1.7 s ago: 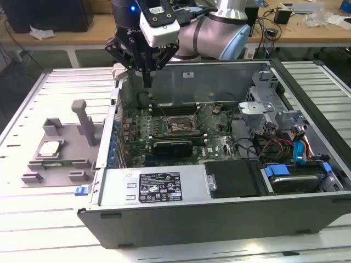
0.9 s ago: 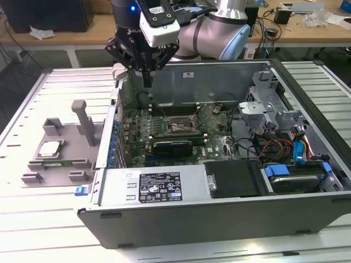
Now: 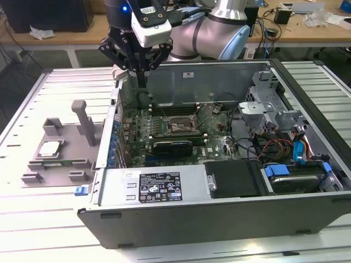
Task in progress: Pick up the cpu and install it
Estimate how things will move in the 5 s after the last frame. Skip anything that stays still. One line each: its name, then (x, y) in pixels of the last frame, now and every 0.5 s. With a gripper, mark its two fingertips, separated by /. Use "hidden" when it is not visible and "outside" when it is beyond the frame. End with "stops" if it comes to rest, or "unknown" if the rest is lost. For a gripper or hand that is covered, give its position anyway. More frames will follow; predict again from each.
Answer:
gripper: (144, 85)/(143, 85) (141, 85)/(141, 85) (138, 85)/(138, 85) (134, 85)/(133, 85) (129, 85)/(129, 85) (121, 85)/(121, 85) (117, 85)/(117, 85) (105, 85)/(105, 85) (90, 85)/(90, 85) (74, 86)/(74, 86) (65, 86)/(65, 86)

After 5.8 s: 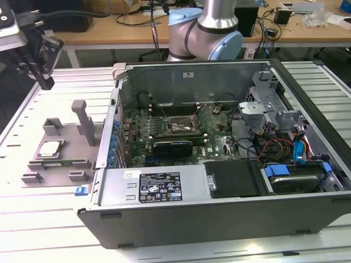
gripper: (49, 86)/(49, 86) (34, 86)/(34, 86) (25, 88)/(25, 88) (28, 92)/(27, 92) (28, 97)/(27, 97) (30, 103)/(30, 103) (34, 108)/(34, 108) stops

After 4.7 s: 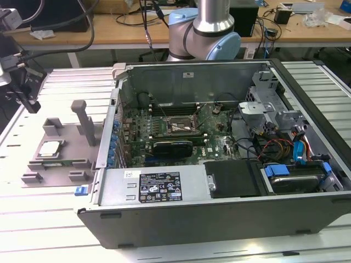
gripper: (34, 109)/(34, 109) (34, 111)/(34, 111) (34, 117)/(34, 117) (36, 122)/(35, 122) (37, 127)/(37, 127) (40, 131)/(40, 131) (42, 134)/(41, 134) (42, 138)/(41, 138) (43, 141)/(43, 141) (45, 144)/(45, 144) (45, 146)/(45, 146)

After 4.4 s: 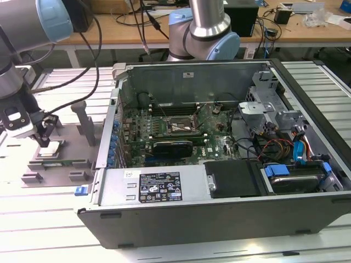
gripper: (45, 143)/(44, 143) (45, 146)/(45, 146) (46, 146)/(45, 146) (50, 146)/(41, 146) (55, 145)/(35, 146) (56, 146)/(36, 147) (58, 147)/(38, 148) stops

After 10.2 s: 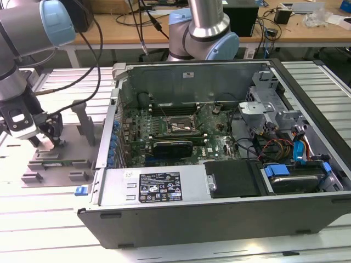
silver square CPU: (46, 144) (45, 143) (44, 142) (43, 141) (42, 139) (41, 138) (39, 135) (37, 133) (35, 129) (32, 125) (30, 121)
gripper: (55, 143)/(37, 143) (54, 142)/(37, 142) (54, 141)/(36, 141) (53, 139)/(35, 140) (52, 137)/(33, 138) (51, 136)/(32, 136) (50, 134)/(31, 134) (48, 130)/(29, 131) (46, 128)/(27, 128) (44, 124)/(24, 125) (41, 119)/(21, 120)

